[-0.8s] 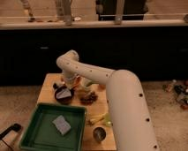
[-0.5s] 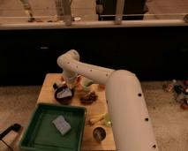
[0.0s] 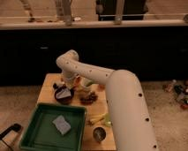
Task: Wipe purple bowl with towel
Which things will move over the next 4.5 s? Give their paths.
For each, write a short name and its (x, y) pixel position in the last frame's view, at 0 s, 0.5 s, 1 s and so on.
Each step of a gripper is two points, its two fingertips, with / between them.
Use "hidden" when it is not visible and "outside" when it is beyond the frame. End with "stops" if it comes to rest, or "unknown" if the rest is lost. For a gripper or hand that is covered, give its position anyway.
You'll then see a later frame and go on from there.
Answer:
gray towel: (64, 94) (60, 94) (57, 94) (55, 97) (55, 102) (61, 101) (62, 98) (58, 97) (54, 99) (55, 101)
robot's right gripper: (69, 89)/(68, 88) (67, 88)/(66, 87) (62, 89)/(61, 88) (59, 91)/(58, 91) (58, 97)/(57, 96) (66, 96)/(65, 96) (66, 93)/(65, 92) (64, 92)/(63, 91) (57, 93)/(56, 92) (58, 96)/(57, 95)

